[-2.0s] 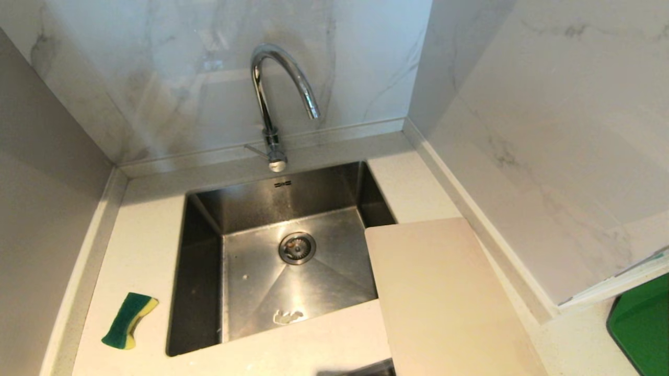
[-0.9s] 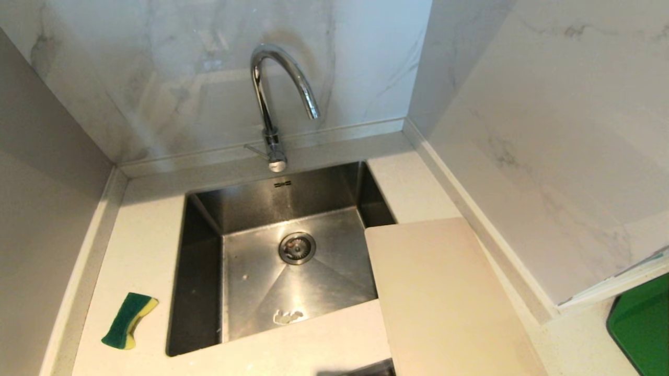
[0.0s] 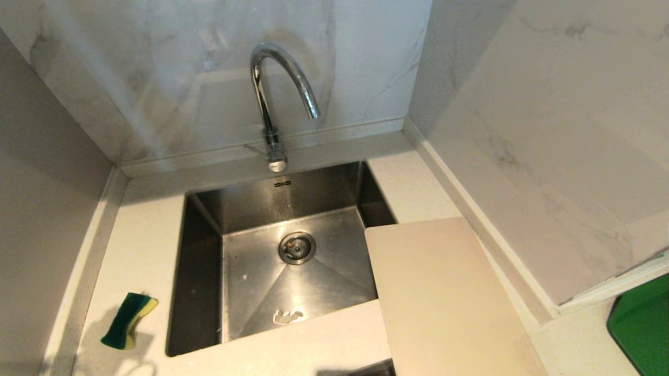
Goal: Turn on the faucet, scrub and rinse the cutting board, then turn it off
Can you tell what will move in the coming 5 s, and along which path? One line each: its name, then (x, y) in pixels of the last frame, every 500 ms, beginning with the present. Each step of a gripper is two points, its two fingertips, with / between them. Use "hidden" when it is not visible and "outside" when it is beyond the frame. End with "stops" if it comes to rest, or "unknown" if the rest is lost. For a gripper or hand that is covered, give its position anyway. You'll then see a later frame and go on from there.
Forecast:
robot's left gripper: outside (24, 131)/(25, 131) (129, 111)/(130, 111) (195, 111)/(195, 111) (223, 110)/(223, 110) (244, 111)/(244, 110) (254, 104)/(254, 103) (254, 106)/(255, 106) (251, 117)/(251, 116) (252, 121)/(252, 121) (250, 127)/(255, 115)

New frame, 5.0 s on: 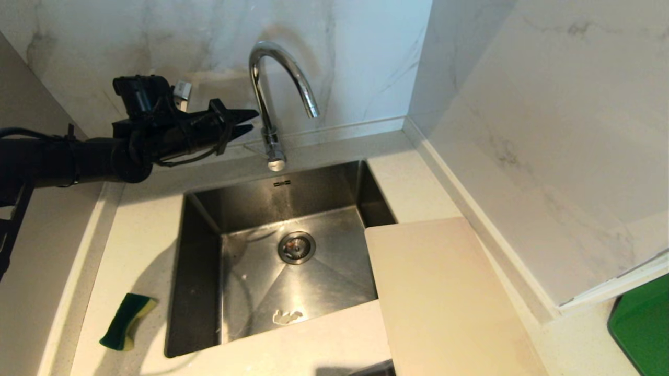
robot's left gripper: (250, 127)/(255, 115) (237, 137)/(254, 116) (222, 131)/(255, 114) (206, 128)/(249, 117) (197, 136)/(244, 121) (214, 151)/(256, 133) (222, 167)/(260, 146) (224, 173)/(261, 152) (218, 174)/(255, 153) (222, 182)/(258, 159) (225, 187)/(260, 162)

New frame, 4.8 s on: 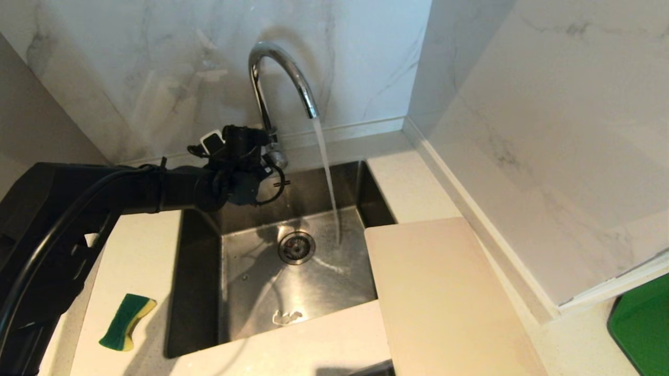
robot's left gripper: (224, 188)/(259, 164) (227, 176)/(261, 150) (207, 129)/(245, 96) (154, 127)/(192, 110) (126, 187)/(127, 187) (121, 275)/(122, 275) (94, 309)/(122, 306) (90, 320)/(140, 313) (93, 319)/(149, 310) (102, 311)/(159, 301) (101, 310)/(157, 298)

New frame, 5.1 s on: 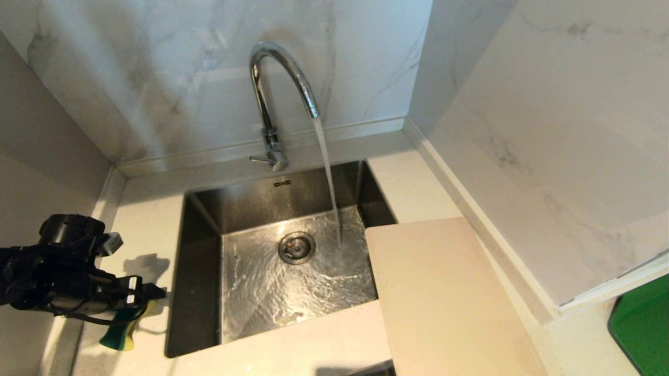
green and yellow sponge: (129, 321) (125, 323) (117, 317) (124, 287) (131, 262) (139, 266) (140, 269) stops
robot's left gripper: (101, 310)/(158, 299) (110, 313)/(146, 306) (133, 302)/(135, 302) (137, 287)/(139, 286) (138, 245)/(140, 245) (144, 253)/(146, 253) (135, 259)/(160, 251) (123, 263)/(165, 251) (114, 274)/(161, 261) (114, 277)/(160, 266) (134, 271)/(142, 270)

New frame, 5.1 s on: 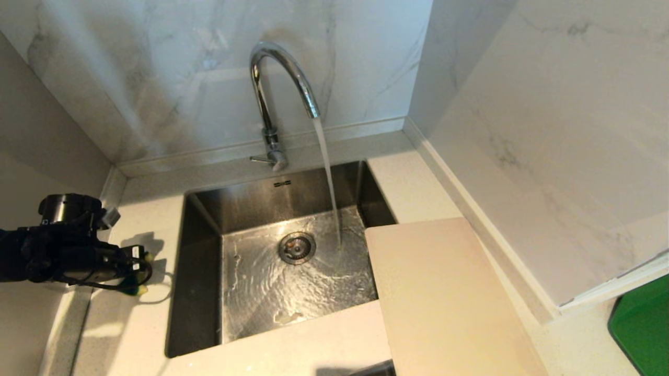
green and yellow sponge: (136, 272) (139, 266) (117, 238) (69, 222) (3, 241) hidden hidden hidden hidden hidden hidden
robot's left gripper: (137, 271)/(139, 270) (139, 263)/(141, 263) (119, 232)/(120, 232) (67, 206)/(69, 206) outside outside outside outside outside outside outside

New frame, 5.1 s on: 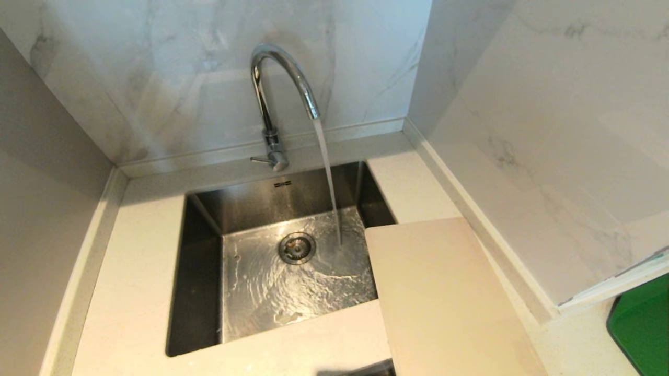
robot's right gripper: outside outside outside outside (668, 366)/outside outside outside outside outside outside outside

